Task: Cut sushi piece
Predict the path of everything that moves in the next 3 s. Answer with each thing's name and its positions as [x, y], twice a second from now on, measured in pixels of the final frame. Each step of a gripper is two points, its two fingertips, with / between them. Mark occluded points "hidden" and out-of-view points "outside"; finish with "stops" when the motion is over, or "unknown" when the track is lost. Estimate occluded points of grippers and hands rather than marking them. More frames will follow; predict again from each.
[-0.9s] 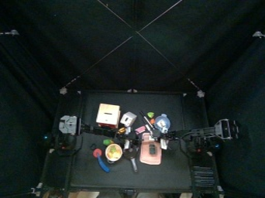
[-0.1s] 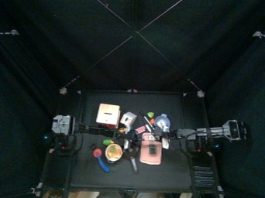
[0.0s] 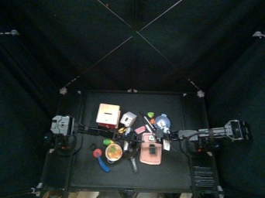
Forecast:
robot's right gripper: [156, 142]/[156, 141] [156, 145]/[156, 144] stops

